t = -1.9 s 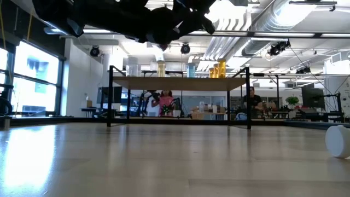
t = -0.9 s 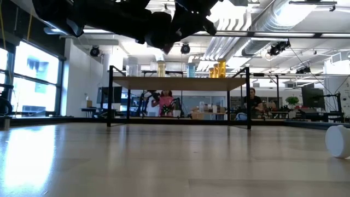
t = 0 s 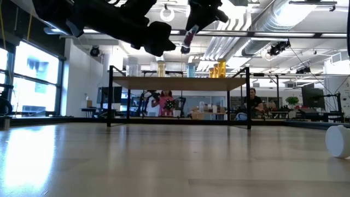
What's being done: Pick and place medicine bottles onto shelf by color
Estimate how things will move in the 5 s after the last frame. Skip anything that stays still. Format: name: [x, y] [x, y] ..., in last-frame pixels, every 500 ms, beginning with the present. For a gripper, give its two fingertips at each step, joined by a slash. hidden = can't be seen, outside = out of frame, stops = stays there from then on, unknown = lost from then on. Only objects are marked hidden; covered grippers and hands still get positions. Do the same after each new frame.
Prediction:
small red medicine bottle: [189, 37] [190, 39] [190, 40] [191, 45] [193, 59] [193, 65] [193, 68] stops
robot's left gripper: [166, 43]/[175, 47] [178, 50]/[180, 44] [154, 32]/[154, 25] [140, 32]/[135, 21] [136, 43]/[130, 30] [136, 45]/[129, 32] [136, 45]/[129, 33] [135, 46]/[129, 34] [135, 46]/[129, 35] [135, 47]/[128, 35] [133, 51]/[127, 41]
robot's right gripper: [188, 32]/[192, 35] [190, 27]/[194, 30] [189, 19]/[192, 22] [189, 41]/[192, 43] [191, 55]/[194, 57] [191, 62]/[193, 62] [190, 66]/[193, 66] [191, 68]/[194, 68] [190, 66]/[194, 66] [193, 51]/[197, 53] [204, 36]/[206, 39]

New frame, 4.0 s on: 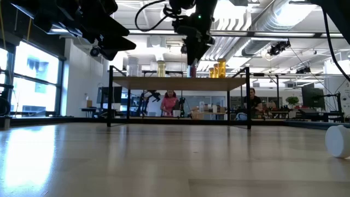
robot's left gripper: [135, 46]/[129, 35] [135, 47]/[128, 35] [133, 51]/[127, 41] [133, 52]/[127, 42] [134, 53]/[128, 43] stops
robot's right gripper: [190, 66]/[194, 66] [193, 51]/[197, 53] [204, 36]/[206, 39] [232, 52]/[232, 54] [282, 77]/[278, 79] [306, 63]/[297, 72] [340, 51]/[326, 64] outside/[336, 61] outside outside outside

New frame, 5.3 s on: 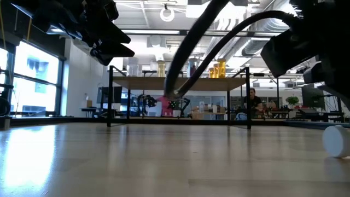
yellow bottle with white cap: [343, 141] [276, 92] [209, 43] hidden hidden hidden hidden hidden [141, 34] [135, 38] [134, 35]
robot's left gripper: [133, 54]/[130, 43] [134, 53]/[129, 43] [131, 55]/[123, 46] [131, 24]/[118, 11] outside outside outside outside [147, 18]/[143, 12] [139, 49]/[136, 45] [134, 44]/[131, 40]
robot's right gripper: outside outside [222, 62]/[225, 67] outside outside outside outside outside [163, 3]/[177, 11] [163, 22]/[173, 28] [134, 13]/[142, 24]

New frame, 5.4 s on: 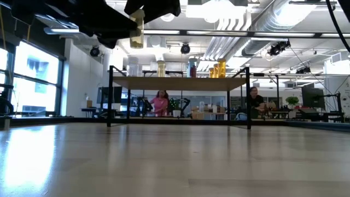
yellow bottle with white cap: [137, 29] [137, 29] [137, 29] [142, 29] [151, 20] [158, 26] [161, 39] [177, 45] [196, 49] [201, 59] [190, 60]
robot's left gripper: [140, 33]/[137, 29] [140, 33]/[137, 28] [140, 32]/[137, 27] [138, 34]/[133, 24] [125, 23]/[119, 11] [121, 18]/[112, 5] [120, 19]/[111, 7] stops
robot's right gripper: [130, 13]/[138, 24] [132, 16]/[136, 22] [132, 16]/[136, 22] [137, 16]/[141, 21] [146, 9]/[150, 13] [156, 17]/[160, 20] [155, 32]/[160, 34] [173, 40]/[177, 41] [194, 41]/[197, 42] [210, 54]/[213, 53] [188, 53]/[192, 57]

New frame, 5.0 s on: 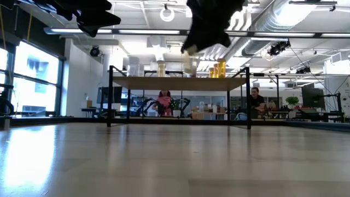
yellow bottle with white cap: [190, 60] [161, 39] [158, 50] [158, 61] [160, 67] stops
robot's left gripper: [120, 21]/[111, 8] [120, 20]/[111, 8] [119, 22]/[111, 9] [119, 22]/[111, 10] [119, 22]/[111, 10] [119, 22]/[111, 10] [119, 22]/[111, 10] [119, 22]/[111, 10] [119, 22]/[110, 10] [107, 30]/[94, 17] [83, 43]/[61, 29]
robot's right gripper: [188, 53]/[192, 57] [157, 25]/[161, 30] [155, 42]/[159, 46] [155, 52]/[159, 54] [157, 59]/[160, 60] [156, 61]/[160, 63] [156, 61]/[160, 63] [155, 60]/[161, 63] [155, 54]/[162, 58] [168, 40]/[173, 44] [195, 62]/[198, 64]

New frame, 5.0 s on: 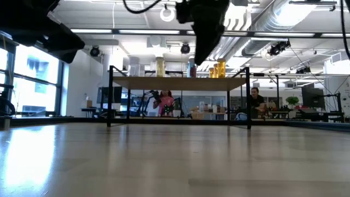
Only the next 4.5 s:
robot's left gripper: [83, 43]/[61, 29] [103, 36]/[101, 28] [105, 25]/[113, 24] [116, 35]/[122, 35] [123, 50]/[124, 50] [122, 67]/[122, 67] [124, 71]/[124, 71] [127, 71]/[127, 71] [131, 75]/[131, 75] [135, 71]/[135, 71]
robot's right gripper: [195, 62]/[198, 64] [210, 46]/[214, 52] [211, 32]/[214, 37] [211, 32]/[215, 38] [212, 34]/[216, 39] [215, 38]/[220, 42] stops

